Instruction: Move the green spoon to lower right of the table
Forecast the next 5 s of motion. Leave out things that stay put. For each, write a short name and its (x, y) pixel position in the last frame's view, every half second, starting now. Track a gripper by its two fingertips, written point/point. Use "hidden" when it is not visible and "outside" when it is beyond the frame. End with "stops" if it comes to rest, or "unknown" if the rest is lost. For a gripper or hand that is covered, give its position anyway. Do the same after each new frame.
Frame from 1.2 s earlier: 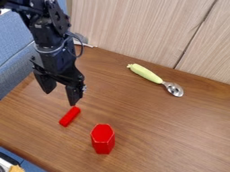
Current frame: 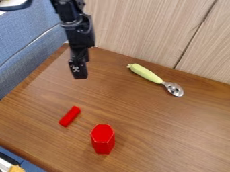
green-handled spoon: (156, 79) (156, 79) (156, 79) (156, 79) (156, 78) (156, 79) (153, 85) (149, 91) (149, 106) (148, 124) (148, 143)
black robot gripper: (84, 62)/(81, 78) (110, 61)/(102, 76) (135, 61)/(124, 75) (147, 63)/(135, 75) (148, 68)/(139, 77) (150, 72)/(142, 79) (150, 75)/(138, 80) (150, 78)/(135, 81) (152, 95)/(136, 95) (155, 116)/(138, 113) (157, 136)/(140, 131)

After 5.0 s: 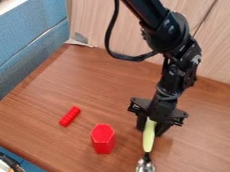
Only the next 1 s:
black robot gripper: (157, 136)/(140, 131) (159, 127)/(131, 123) (160, 98)/(128, 98)

